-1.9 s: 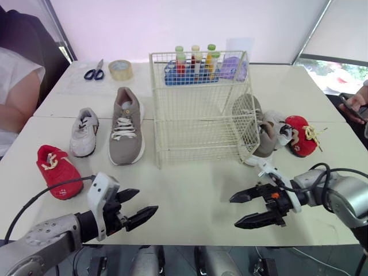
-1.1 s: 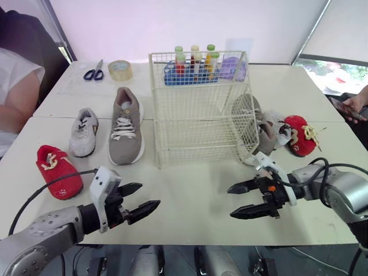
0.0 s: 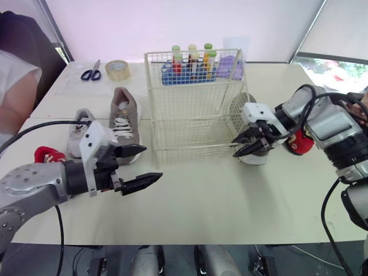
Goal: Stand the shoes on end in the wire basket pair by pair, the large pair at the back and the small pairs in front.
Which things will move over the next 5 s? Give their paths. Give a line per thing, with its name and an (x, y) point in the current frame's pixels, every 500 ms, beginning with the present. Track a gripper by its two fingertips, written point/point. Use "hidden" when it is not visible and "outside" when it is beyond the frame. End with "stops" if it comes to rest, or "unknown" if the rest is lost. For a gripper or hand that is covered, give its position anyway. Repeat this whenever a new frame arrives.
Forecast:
white wire basket: (196, 110) (195, 112) (193, 114) (195, 114) (190, 114) (187, 113) (186, 112) (188, 112) stops
large grey sneaker: (251, 128) (250, 128) (250, 128) (251, 129) (246, 127) (241, 124) (255, 99) (267, 12) (181, 39) (158, 49) (156, 50)
small red sneaker: (297, 135) (296, 134) (296, 134) (298, 136) (293, 133) (288, 131) (291, 129) (293, 128) stops
left gripper: (147, 148)/(163, 174) (150, 148)/(165, 172) (152, 141)/(167, 163) (157, 140)/(172, 159) (162, 158)/(178, 177) (164, 167)/(181, 187) (160, 138)/(176, 157) (128, 56)/(131, 57) (89, 3)/(94, 5) (98, 37)/(103, 32) (108, 46)/(113, 40)
right gripper: (231, 142)/(233, 156) (228, 150)/(227, 159) (246, 117)/(240, 126) (277, 104)/(260, 115) (268, 122)/(250, 129) (260, 130)/(243, 132) (276, 106)/(262, 105) (305, 6)/(289, 8) (244, 17)/(237, 36) (224, 34)/(219, 55) (235, 9)/(223, 53)

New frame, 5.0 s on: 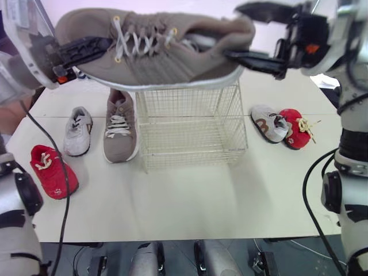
large grey sneaker: (156, 50) (128, 12) (152, 15) (179, 21) (205, 26) (220, 34) (216, 46) (212, 58) (216, 64) (215, 68) (218, 69)
left gripper: (108, 46)/(113, 40) (101, 16)/(98, 7) (117, 33)/(117, 28) (124, 60)/(132, 60) (130, 88)/(147, 93) (134, 104)/(155, 111) (134, 102)/(155, 109) (134, 101)/(154, 107) (138, 101)/(157, 106) (138, 102)/(158, 107) (124, 107)/(137, 109)
right gripper: (235, 9)/(223, 53) (234, 55)/(229, 52) (202, 24)/(196, 19) (213, 22)/(205, 24) (224, 21)/(214, 29) (230, 23)/(219, 37) (228, 28)/(217, 52) (226, 34)/(215, 67) (245, 37)/(234, 62) (251, 45)/(241, 69) (242, 81)/(238, 109)

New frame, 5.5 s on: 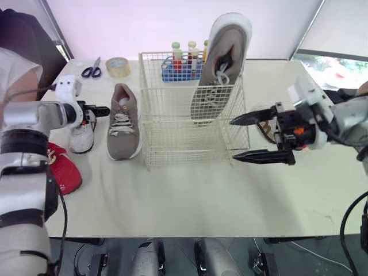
white wire basket: (194, 109) (195, 109) (194, 108) (195, 108) (198, 108) (201, 108) (201, 108) (199, 108) (195, 108) (192, 109) (191, 109)
large grey sneaker: (124, 123) (125, 122) (121, 118) (127, 90) (157, 36) (173, 32) (178, 52) (177, 62) (170, 67) (164, 71) (163, 71)
small white sneaker: (271, 124) (271, 124) (270, 124) (271, 123) (274, 124) (278, 125) (278, 125) (275, 124) (271, 124) (269, 120) (277, 105)
small white sneaker: (83, 129) (84, 128) (84, 128) (84, 126) (88, 124) (91, 122) (91, 122) (89, 123) (88, 125) (86, 126) (84, 127)
small red sneaker: (59, 168) (60, 167) (60, 167) (60, 166) (63, 164) (67, 162) (68, 162) (67, 162) (65, 164) (63, 165) (60, 167)
left gripper: (107, 114)/(111, 110) (116, 116)/(121, 113) (116, 115)/(121, 111) (118, 87)/(120, 82) (144, 27)/(144, 24) (161, 24)/(164, 16) (163, 56)/(178, 51) (160, 85)/(181, 87) (156, 112)/(177, 121) (151, 134)/(174, 147) (147, 129)/(169, 141)
right gripper: (229, 123)/(232, 157) (227, 124)/(227, 157) (227, 122)/(225, 154) (242, 111)/(237, 142) (274, 94)/(264, 122) (291, 87)/(276, 114) (287, 87)/(272, 114) (286, 97)/(270, 118) (290, 115)/(270, 125) (294, 125)/(273, 127) (299, 108)/(281, 111)

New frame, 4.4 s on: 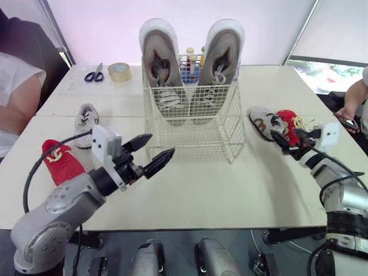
small white sneaker: (267, 124) (276, 108) (284, 92) (292, 76) (237, 47) (189, 30) (170, 60) (159, 54) (154, 23) (166, 33) (210, 38)
small red sneaker: (63, 165) (61, 166) (59, 168) (56, 169) (59, 167) stops
left gripper: (152, 135)/(175, 148) (148, 130)/(170, 142) (143, 125)/(165, 136) (138, 120)/(160, 131) (118, 78)/(130, 82) (105, 47)/(110, 45) (122, 59)/(128, 54) (128, 49)/(130, 42) (125, 24)/(123, 16) (130, 34)/(135, 29) (141, 83)/(156, 86)
right gripper: (293, 129)/(271, 131) (298, 112)/(279, 114) (303, 95)/(288, 97) (308, 78)/(297, 81) (267, 42)/(258, 50) (231, 20)/(223, 32) (212, 50)/(204, 63) (203, 42)/(196, 49) (200, 10)/(194, 4) (207, 7)/(201, 3) (244, 4)/(233, 5)

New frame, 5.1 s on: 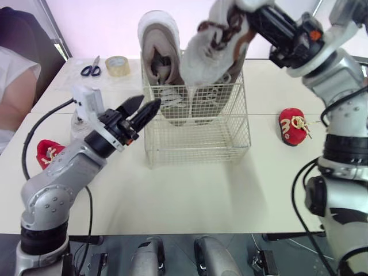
white wire basket: (196, 108) (197, 108) (197, 108) (197, 108) (201, 108) (201, 107) (204, 106) (208, 106) (208, 106) (212, 106) (212, 106)
large grey sneaker: (222, 68) (223, 68) (224, 68) (224, 68) (228, 67) (228, 68) (230, 68) (236, 68) (233, 71) (239, 70) (239, 70)
large grey sneaker: (164, 68) (165, 68) (166, 67) (166, 67) (169, 66) (170, 66) (174, 67) (181, 66) (181, 68) (187, 67) (187, 67)
small white sneaker: (221, 39) (218, 73) (214, 108) (214, 108) (220, 107) (220, 107) (222, 107) (228, 106) (225, 106) (231, 106) (231, 106)
small white sneaker: (83, 125) (84, 124) (85, 124) (85, 124) (86, 123) (86, 122) (84, 117) (70, 32) (144, 37) (165, 51) (183, 78)
small red sneaker: (293, 127) (294, 127) (294, 127) (294, 127) (298, 128) (299, 129) (300, 129) (304, 131) (300, 129) (306, 131) (306, 131)
small red sneaker: (60, 166) (60, 166) (61, 166) (62, 166) (62, 166) (66, 164) (70, 161) (72, 158) (76, 156) stops
left gripper: (144, 95)/(161, 99) (143, 106)/(160, 110) (143, 116)/(160, 120) (98, 105)/(122, 106) (60, 122)/(66, 118) (74, 127)/(79, 122) (75, 122)/(78, 117) (55, 39)/(57, 32) (123, 41)/(132, 38) (149, 61)/(156, 57) (170, 90)/(175, 87)
right gripper: (253, 3)/(241, 6) (242, 39)/(234, 51) (231, 75)/(227, 97) (256, 68)/(254, 90) (216, 122)/(220, 155) (217, 124)/(219, 155) (219, 123)/(218, 152) (228, 117)/(229, 143) (250, 104)/(248, 125) (253, 100)/(248, 120) (246, 102)/(241, 121)

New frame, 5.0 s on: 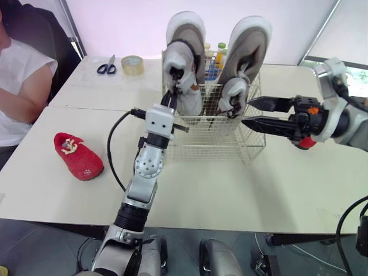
white wire basket: (212, 106) (211, 106) (207, 107) (205, 107) (204, 107) (202, 107) stops
large grey sneaker: (239, 70) (237, 71) (232, 70) (231, 70) (229, 70) (227, 70) (226, 70) stops
large grey sneaker: (187, 67) (183, 68) (177, 69) (174, 69) (173, 69) (171, 70) (169, 70) stops
small white sneaker: (231, 106) (229, 107) (224, 107) (223, 106) (221, 106) (219, 106) stops
small white sneaker: (183, 78) (195, 98) (184, 106) (180, 109) (179, 109) (177, 109) (175, 109) stops
small red sneaker: (306, 131) (303, 130) (300, 128) (299, 128) (298, 127) (295, 125) (294, 123) (297, 110) (312, 3) (178, 9) (152, 32)
small red sneaker: (79, 157) (79, 158) (74, 160) (72, 161) (72, 162) (71, 163) (70, 163) stops
left gripper: (170, 90)/(175, 87) (178, 99)/(185, 102) (156, 106)/(174, 114) (121, 102)/(148, 111) (131, 125)/(157, 137) (148, 144)/(170, 158) (144, 146)/(167, 160) (133, 140)/(157, 154) (99, 72)/(114, 75) (91, 3)/(96, 5) (113, 13)/(118, 7)
right gripper: (246, 102)/(241, 121) (245, 102)/(238, 121) (242, 104)/(234, 121) (273, 93)/(260, 104) (308, 103)/(287, 109) (314, 117)/(291, 120) (308, 120)/(288, 123) (307, 113)/(285, 112) (322, 0)/(306, 4) (214, 5)/(197, 29) (198, 23)/(181, 55)

